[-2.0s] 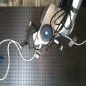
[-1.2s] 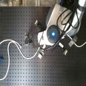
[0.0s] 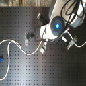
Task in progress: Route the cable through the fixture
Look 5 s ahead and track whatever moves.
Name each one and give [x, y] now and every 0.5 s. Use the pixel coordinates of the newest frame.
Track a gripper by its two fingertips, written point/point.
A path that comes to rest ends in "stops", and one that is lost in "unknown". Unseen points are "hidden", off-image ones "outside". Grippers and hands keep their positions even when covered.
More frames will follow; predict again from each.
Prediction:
white cable: [38, 47] [38, 46] [38, 46] [38, 46] [38, 45] [38, 45] [38, 44] [38, 44] [38, 44] [38, 44] [39, 43]
robot's right gripper: [52, 34]/[52, 34] [51, 34]/[52, 34] [51, 34]/[51, 34] [50, 34]/[51, 34] [50, 34]/[50, 34] [50, 32]/[51, 33] [52, 31]/[53, 32] [53, 33]/[54, 33] [52, 33]/[52, 34] [52, 32]/[52, 33] [53, 31]/[54, 32]

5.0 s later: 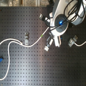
robot's right gripper: [53, 31]/[54, 32] [50, 32]/[50, 32] [50, 33]/[50, 34] [52, 31]/[52, 32] [52, 32]/[52, 33] [51, 32]/[51, 33] [51, 32]/[51, 33] [53, 29]/[54, 30] [54, 29]/[54, 30] [55, 28]/[55, 29] [52, 29]/[52, 29]

